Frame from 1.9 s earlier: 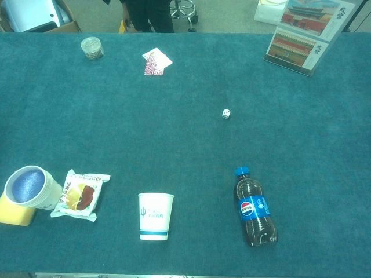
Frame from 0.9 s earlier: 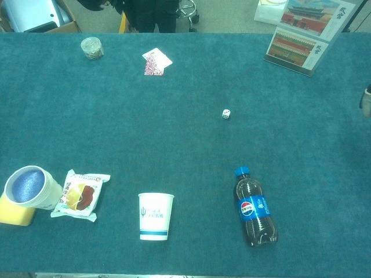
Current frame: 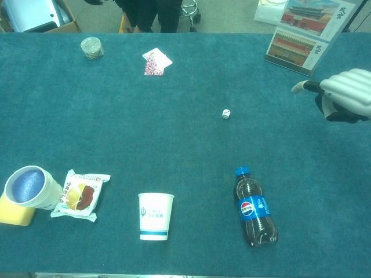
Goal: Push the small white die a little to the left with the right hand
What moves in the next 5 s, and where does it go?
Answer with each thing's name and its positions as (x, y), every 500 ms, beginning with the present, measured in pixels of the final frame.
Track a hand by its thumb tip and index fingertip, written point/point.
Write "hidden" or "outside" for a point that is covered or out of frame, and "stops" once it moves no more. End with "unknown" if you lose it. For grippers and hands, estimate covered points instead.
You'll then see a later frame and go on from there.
small white die: (226, 114) (226, 114) (226, 114) (226, 114) (226, 114) (226, 114) (226, 114) (226, 114) (226, 114) (223, 114) (216, 115)
right robot hand: (326, 118)/(292, 91) (297, 119)/(271, 103) (270, 122)/(247, 113) (260, 124)/(238, 116) (259, 125)/(238, 117) (259, 125)/(238, 117) (261, 124)/(240, 116) (258, 123)/(237, 115) (254, 124)/(234, 116) (250, 123)/(229, 114) (241, 122)/(220, 113)

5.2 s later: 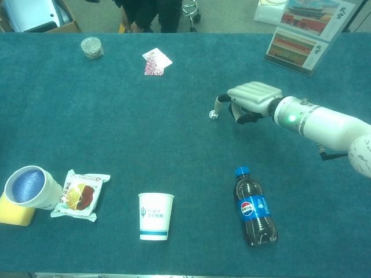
right robot hand: (238, 122)/(216, 113) (234, 120)/(212, 111) (232, 125)/(214, 120) (232, 126)/(212, 121) (233, 126)/(213, 119) (234, 124)/(214, 116) (234, 120)/(214, 112) (234, 117)/(213, 108) (237, 104)/(213, 89) (297, 80)/(266, 58) (370, 75)/(343, 46)

